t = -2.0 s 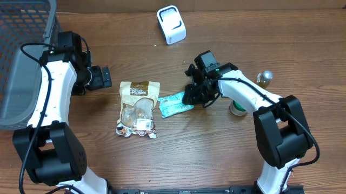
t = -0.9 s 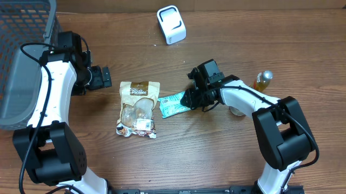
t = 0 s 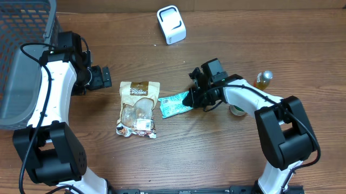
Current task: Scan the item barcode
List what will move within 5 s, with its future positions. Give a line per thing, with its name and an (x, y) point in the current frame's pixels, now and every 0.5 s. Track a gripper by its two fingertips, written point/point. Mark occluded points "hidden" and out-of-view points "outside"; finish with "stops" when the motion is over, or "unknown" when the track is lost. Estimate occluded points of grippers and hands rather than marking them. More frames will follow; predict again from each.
teal wipes packet: (176, 105) (181, 111) (185, 117) (183, 118) (183, 117) (185, 107) (189, 64) (189, 33) (184, 21) (179, 9) (177, 6)
robot's right gripper: (186, 103)/(186, 103) (191, 101)/(191, 101) (195, 113)/(196, 113) (194, 113)/(195, 113) (194, 113)/(194, 113) (197, 103)/(197, 103) (198, 64)/(198, 64) (202, 27)/(202, 27) (182, 16)/(182, 16) (178, 2)/(178, 2) (179, 5)/(179, 5)

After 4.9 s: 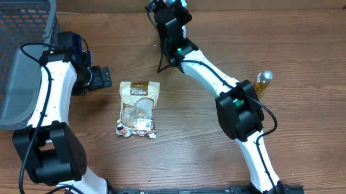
teal wipes packet: (177, 5) (174, 14) (171, 18) (170, 18) (175, 17) (197, 77) (205, 94) (204, 96) (204, 96) (208, 98) (211, 97)
robot's right gripper: (179, 3)/(179, 3) (179, 15)/(179, 15) (171, 23)/(171, 23) (172, 21)/(172, 21) (189, 32)/(189, 32) (204, 74)/(204, 74) (211, 88)/(212, 87) (202, 75)/(214, 76) (186, 82)/(188, 82) (197, 101)/(199, 101) (197, 102)/(201, 102)

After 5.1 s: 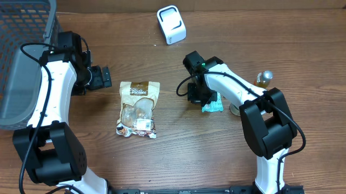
robot's right gripper: (197, 102)/(201, 102) (195, 102)/(202, 103) (191, 104)/(200, 103) (181, 98)/(204, 94) stops

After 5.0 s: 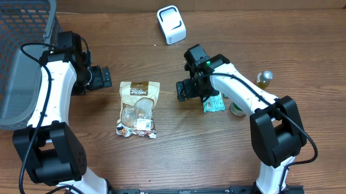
beige and brown snack pouch: (138, 109) (138, 109) (138, 109) (138, 109) (138, 109) (138, 109) (138, 109) (143, 111) (149, 113) stops
robot's left gripper: (84, 90)/(110, 84) (84, 90)/(110, 84) (84, 90)/(110, 84) (84, 90)/(110, 84) (84, 86)/(109, 80) (105, 86)/(121, 78) (119, 96)/(119, 96) (134, 104)/(134, 104) (142, 108)/(142, 108) (133, 121)/(133, 121) (131, 125)/(131, 125)
robot's right gripper: (180, 98)/(204, 94) (180, 98)/(204, 94) (180, 98)/(204, 94) (180, 98)/(204, 94) (180, 98)/(204, 94) (172, 90)/(195, 88) (161, 92)/(179, 92) (160, 96)/(178, 96) (162, 97)/(182, 97) (158, 102)/(177, 101) (155, 102)/(174, 100)

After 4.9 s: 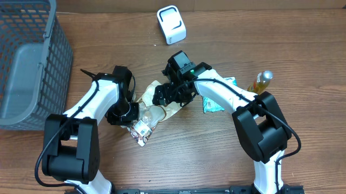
beige and brown snack pouch: (149, 113) (150, 109) (151, 107) (150, 106) (152, 105) (152, 106) (151, 106) (151, 101) stops
robot's left gripper: (131, 125)/(131, 125) (132, 125)/(132, 125) (132, 124)/(132, 124) (132, 124)/(132, 124) (132, 124)/(132, 124) (132, 122)/(132, 122) (132, 120)/(133, 120) (132, 120)/(133, 120) (132, 120)/(132, 120) (132, 113)/(132, 113) (132, 118)/(132, 118)
robot's right gripper: (155, 102)/(174, 101) (155, 98)/(174, 94) (157, 99)/(175, 96) (150, 94)/(168, 89) (148, 81)/(168, 74) (150, 95)/(168, 90) (150, 103)/(166, 98) (147, 89)/(166, 83) (144, 81)/(163, 73) (146, 83)/(158, 78) (145, 89)/(158, 84)

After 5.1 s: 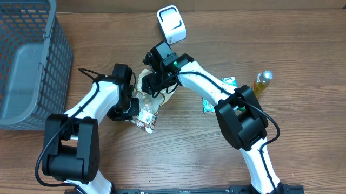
robot's left gripper: (131, 118)/(131, 118) (131, 116)/(131, 116) (131, 116)/(131, 116) (131, 116)/(131, 116) (131, 116)/(131, 116) (131, 114)/(131, 114) (131, 113)/(131, 113) (130, 114)/(130, 114) (118, 84)/(118, 84) (91, 82)/(107, 77) (85, 86)/(111, 79)
robot's right gripper: (145, 89)/(158, 84) (144, 90)/(160, 84) (144, 89)/(162, 82) (144, 87)/(163, 80) (147, 89)/(167, 82) (144, 101)/(159, 96) (144, 106)/(152, 104) (149, 104)/(149, 104) (152, 99)/(152, 99) (154, 99)/(154, 99) (155, 99)/(155, 99)

